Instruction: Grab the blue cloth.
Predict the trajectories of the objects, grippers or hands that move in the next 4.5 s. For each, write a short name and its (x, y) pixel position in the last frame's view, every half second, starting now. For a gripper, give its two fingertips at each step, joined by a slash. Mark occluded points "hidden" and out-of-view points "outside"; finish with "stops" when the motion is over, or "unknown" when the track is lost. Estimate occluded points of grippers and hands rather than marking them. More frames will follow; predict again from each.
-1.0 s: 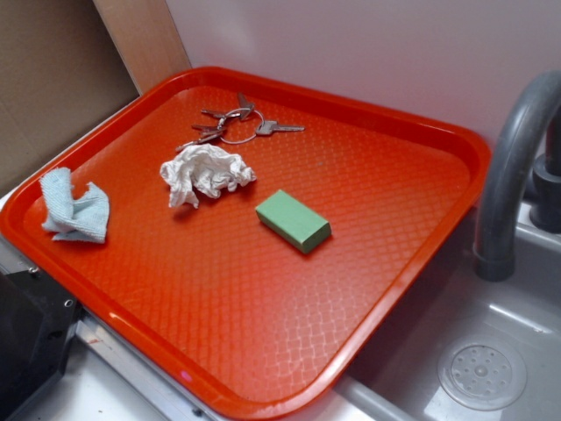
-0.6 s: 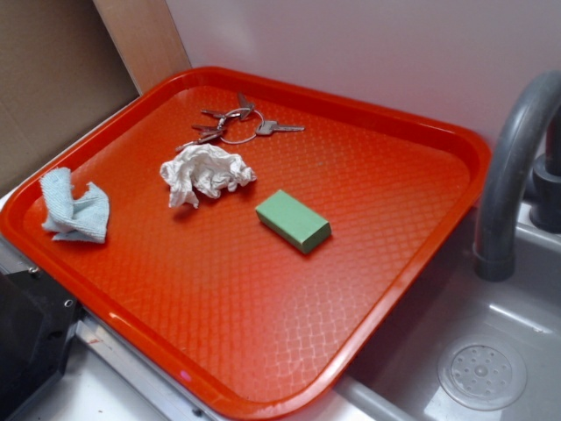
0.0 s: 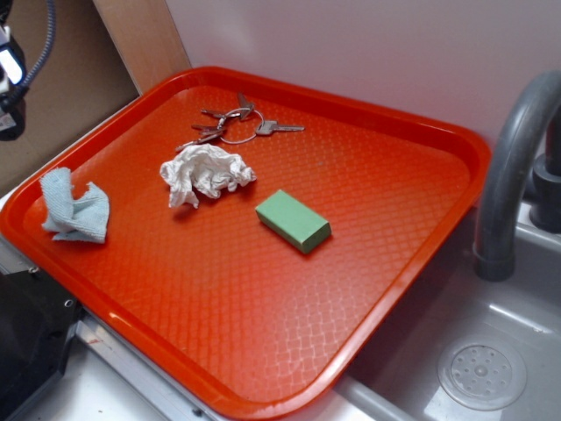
blue cloth: (75, 210) (75, 210) (75, 210) (71, 216) (66, 218) (61, 218) (61, 218) (61, 218) (61, 218) (67, 204)
robot's right gripper: (24, 70)/(27, 112) (26, 71)/(30, 113) (74, 159)/(91, 199) (76, 188)/(104, 214) (73, 193)/(94, 211) (59, 167)/(69, 173) (41, 157)/(52, 172) (42, 183)/(39, 230) (71, 203)/(72, 246) (84, 193)/(90, 213)

